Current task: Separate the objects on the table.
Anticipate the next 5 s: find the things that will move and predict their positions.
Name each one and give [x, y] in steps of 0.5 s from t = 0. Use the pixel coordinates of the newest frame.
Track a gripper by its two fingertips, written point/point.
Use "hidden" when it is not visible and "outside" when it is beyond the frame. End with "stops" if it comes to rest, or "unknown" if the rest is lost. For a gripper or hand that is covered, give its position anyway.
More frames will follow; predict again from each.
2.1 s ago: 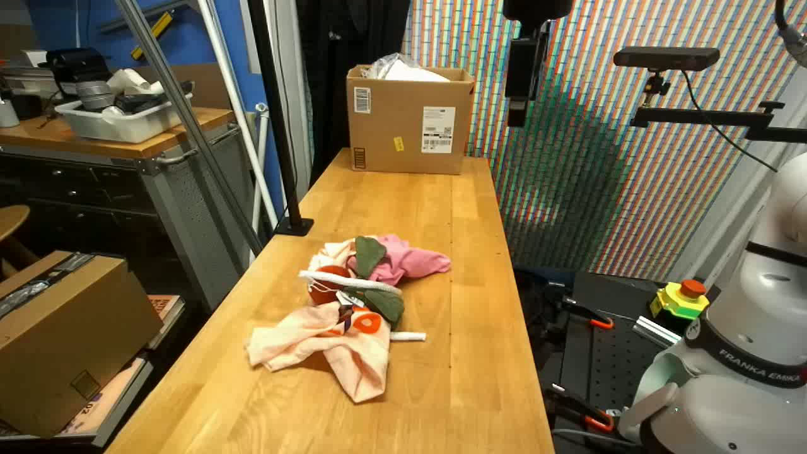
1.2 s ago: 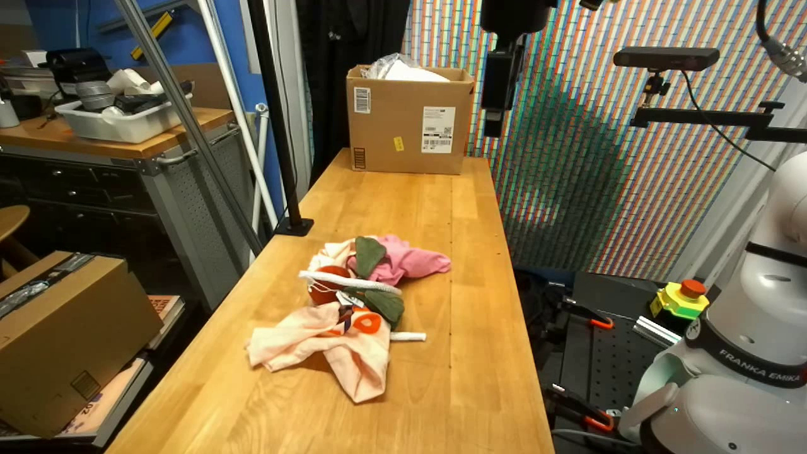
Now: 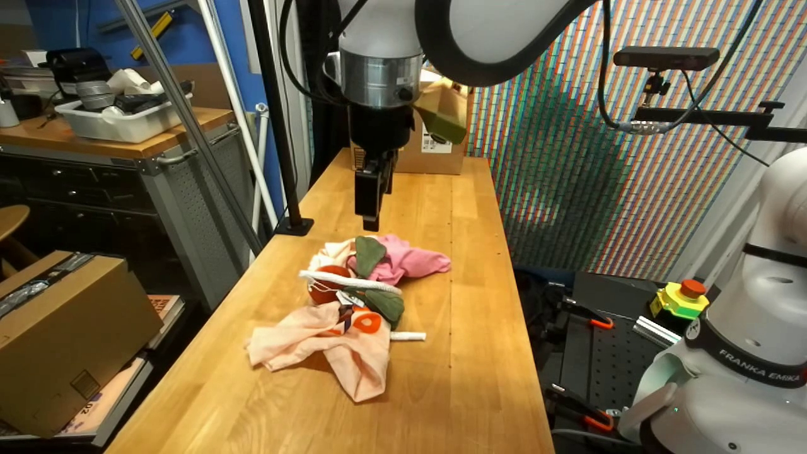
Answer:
white rope: [368, 295] [368, 295] [368, 295] [368, 295] [368, 295] [368, 295] [368, 293] [367, 289] [366, 285] [364, 247] [361, 210]
pink cloth: [400, 261] [400, 261] [400, 261] [400, 261] [400, 261] [400, 261] [400, 260] [401, 259] [402, 259] [395, 250] [381, 234]
red plush radish with green leaves: [357, 282] [357, 282] [357, 282] [357, 282] [357, 282] [357, 284] [355, 282] [353, 279] [351, 276] [347, 273] [339, 270]
gripper: [384, 192]/[372, 226] [375, 223]/[367, 260] [362, 249]/[358, 288] [362, 268]/[360, 307] [356, 271]/[355, 310] [354, 281]/[356, 322] [351, 283]/[352, 308] [348, 283]/[348, 288] [349, 270]/[349, 275] [346, 208]/[345, 213] [346, 138]/[345, 143]

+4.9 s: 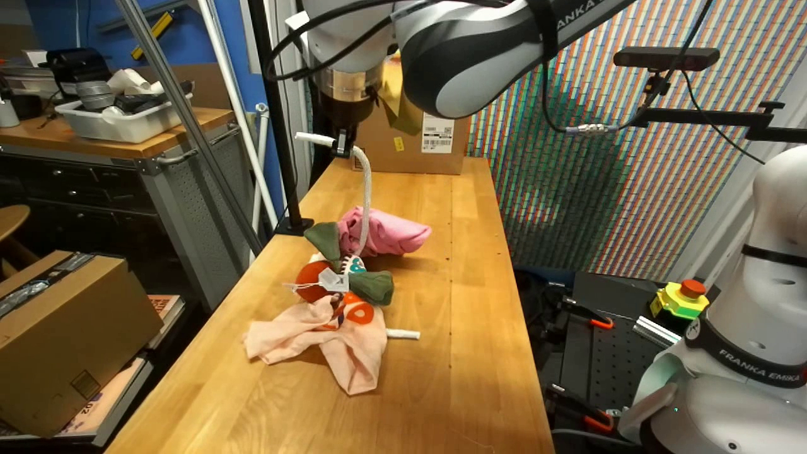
white rope: [361, 219] [365, 151] [395, 141] [415, 122] [430, 93] [459, 92] [463, 96] [453, 110] [458, 137] [453, 161] [451, 176]
pink cloth: [381, 233] [383, 236] [392, 246] stops
gripper: [345, 147]/[345, 152] [355, 80]/[353, 85] outside/[371, 2] outside outside outside outside [455, 16]/[452, 16] [453, 58]/[449, 58] [445, 93]/[442, 93] [447, 119]/[444, 120]

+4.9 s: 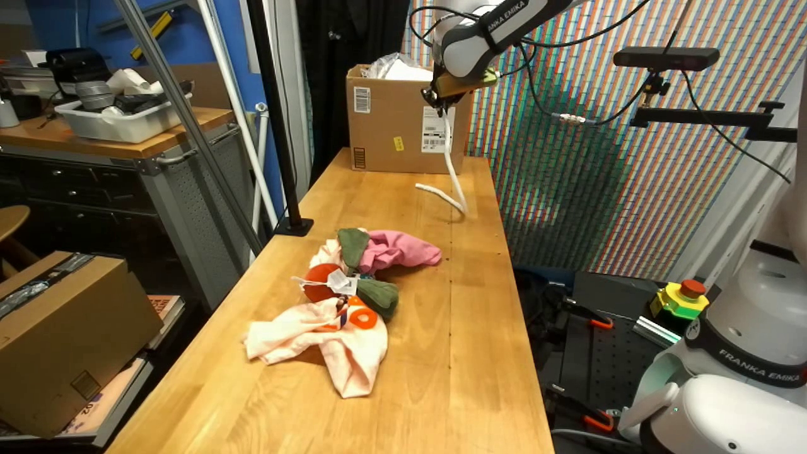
white rope: [449, 173] [455, 185] [452, 196] [455, 202] stops
gripper: [444, 113]/[441, 114] [460, 136]/[457, 138] [454, 163]/[451, 164] [451, 173]/[448, 175] [458, 160]/[440, 167] [432, 140]/[408, 154] [406, 147]/[384, 166] [396, 173]/[384, 194] [392, 200]/[396, 220] [384, 229]/[397, 247] [389, 242]/[404, 259]

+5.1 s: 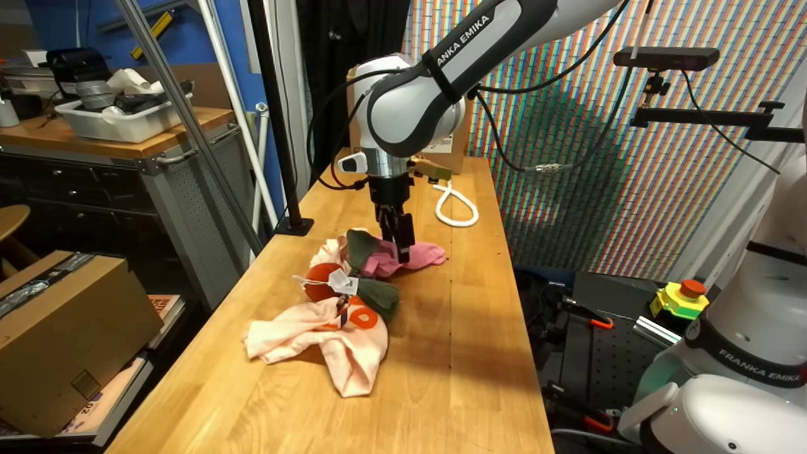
pink cloth: [401, 256] [401, 256] [396, 249] [393, 243] [386, 232] [385, 197] [378, 164] [373, 153] [378, 160] [379, 167] [375, 174]
gripper: [389, 243]/[404, 261] [380, 237]/[391, 262] [384, 239]/[390, 258] [388, 243]/[389, 246] [388, 224]/[388, 226] [383, 178]/[382, 180] [379, 135]/[378, 137] [372, 127]/[371, 128] [381, 134]/[380, 135] [384, 140]/[383, 141] [386, 145]/[375, 151]

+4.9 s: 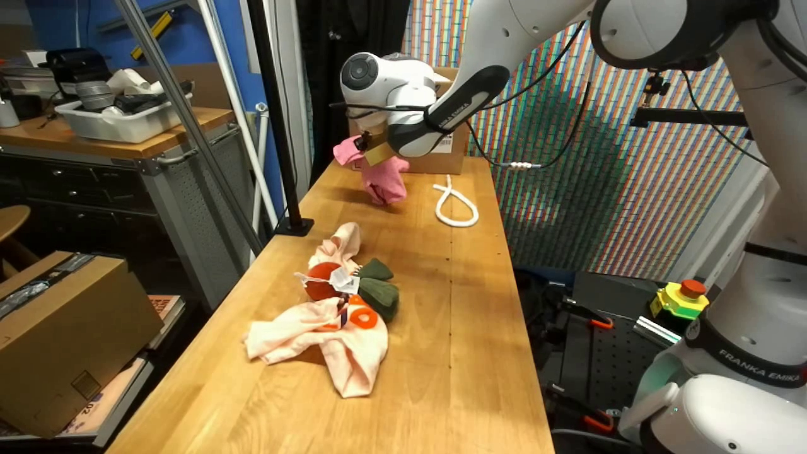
pink cloth: [376, 172] [372, 180] [369, 189] [368, 190] [368, 190] [368, 190] [368, 190] hidden hidden [368, 190] [368, 190]
gripper: [385, 145]/[379, 148] [385, 147]/[364, 160] [378, 156]/[353, 176] [383, 171]/[362, 192] [387, 192]/[377, 214] [368, 212]/[363, 238] [347, 242]/[343, 276] [337, 240]/[331, 274] [327, 234]/[319, 267] [318, 239]/[310, 273] [317, 240]/[307, 273]

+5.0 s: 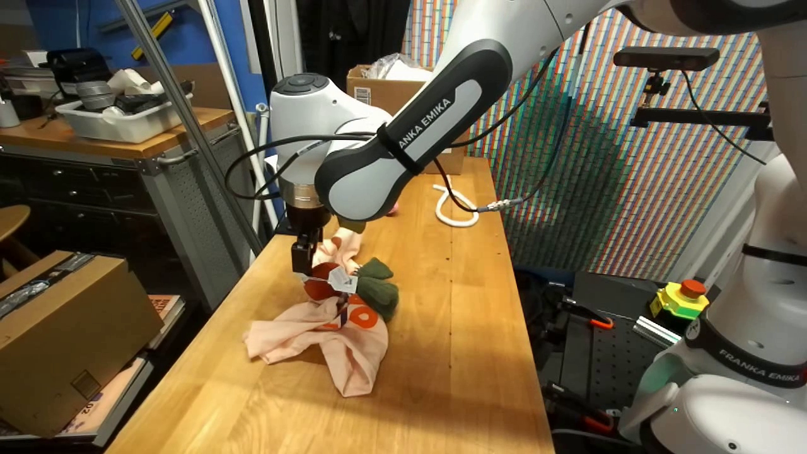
red plush radish with green leaves: [353, 286] [353, 287] [354, 288] [357, 287] [358, 286] [356, 287] [354, 283] [346, 271] [336, 244] [355, 217] [405, 203]
gripper: [317, 240]/[307, 273] [314, 265]/[300, 299] [312, 277]/[296, 311] [321, 273]/[310, 308] [324, 268]/[318, 295] [322, 278]/[320, 287] [324, 273]/[323, 276] [320, 258]/[319, 261] [302, 225]/[301, 228] [319, 192]/[318, 196] [367, 182]/[366, 186]

